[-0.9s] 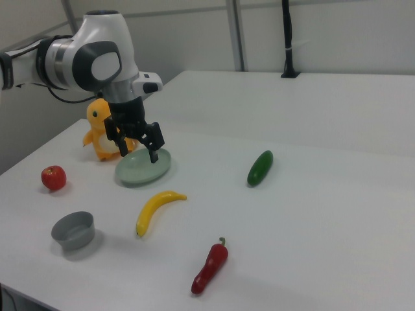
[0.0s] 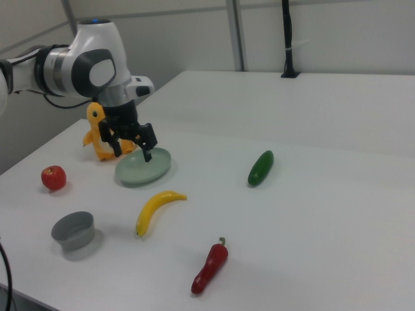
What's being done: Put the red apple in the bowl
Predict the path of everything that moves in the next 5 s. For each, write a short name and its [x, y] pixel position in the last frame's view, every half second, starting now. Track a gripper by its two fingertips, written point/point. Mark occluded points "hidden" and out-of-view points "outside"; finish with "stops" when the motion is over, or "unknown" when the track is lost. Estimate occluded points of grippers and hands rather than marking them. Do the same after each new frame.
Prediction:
red apple: [54, 178] [54, 178] [54, 178] [54, 178] [54, 178] [54, 178] [55, 174] [59, 179] [63, 185] [67, 201] [71, 218]
gripper: [149, 161]/[122, 156] [112, 148]/[88, 144] [81, 155]/[56, 155] [72, 165]/[48, 167] [66, 165]/[42, 168] [66, 170]/[42, 174] [65, 172]/[46, 175] [72, 151]/[54, 154] [76, 181]/[55, 186] [81, 204]/[57, 210] [86, 213]/[62, 219]

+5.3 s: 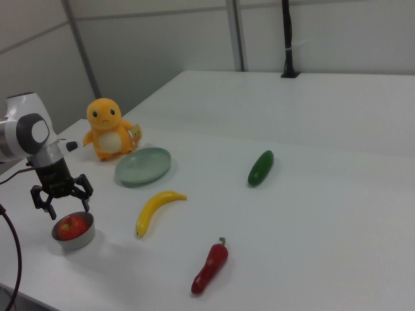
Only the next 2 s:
gripper: [88, 210]/[57, 218] [90, 199]/[61, 203] [124, 173]/[103, 167] [160, 170]/[139, 161] [173, 175]/[152, 165]

